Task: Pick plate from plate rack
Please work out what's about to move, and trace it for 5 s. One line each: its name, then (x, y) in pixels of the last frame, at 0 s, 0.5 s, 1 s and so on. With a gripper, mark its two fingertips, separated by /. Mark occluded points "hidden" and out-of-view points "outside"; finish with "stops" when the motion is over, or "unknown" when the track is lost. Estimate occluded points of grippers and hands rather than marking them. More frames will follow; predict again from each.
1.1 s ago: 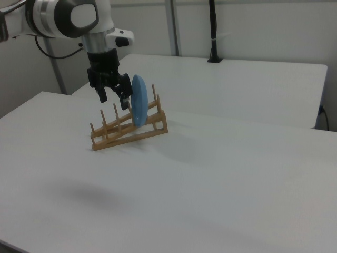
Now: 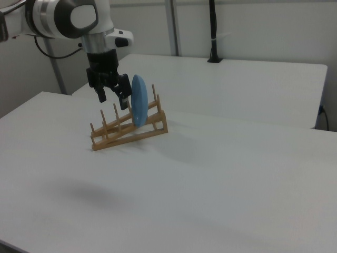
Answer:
blue plate: (139, 101) (139, 101) (139, 101) (139, 101) (139, 101) (139, 100) (139, 100) (140, 100) (140, 99) (139, 96) (137, 93)
gripper: (125, 108)/(105, 102) (141, 97)/(121, 92) (139, 76)/(119, 81) (134, 79)/(119, 88) (140, 78)/(129, 87) (145, 75)/(135, 84) (147, 76)/(139, 84) (146, 79)/(143, 82) (145, 80)/(143, 82) (143, 70)/(142, 71) (146, 55)/(145, 57)

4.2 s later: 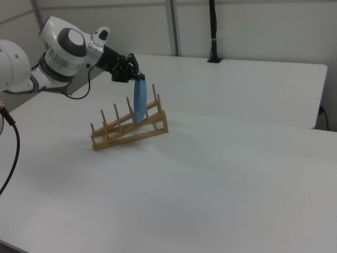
blue plate: (140, 98) (138, 95) (137, 92) (135, 89) (136, 117) (144, 147) (146, 161) (145, 169) stops
gripper: (145, 78)/(143, 79) (142, 60)/(141, 61) (147, 60)/(145, 61) (148, 78)/(147, 78) (157, 105)/(155, 105) (172, 143)/(170, 143) (172, 156)/(171, 156) (173, 168)/(168, 166) (180, 168)/(164, 162) (175, 147)/(156, 141) (140, 130)/(120, 126)

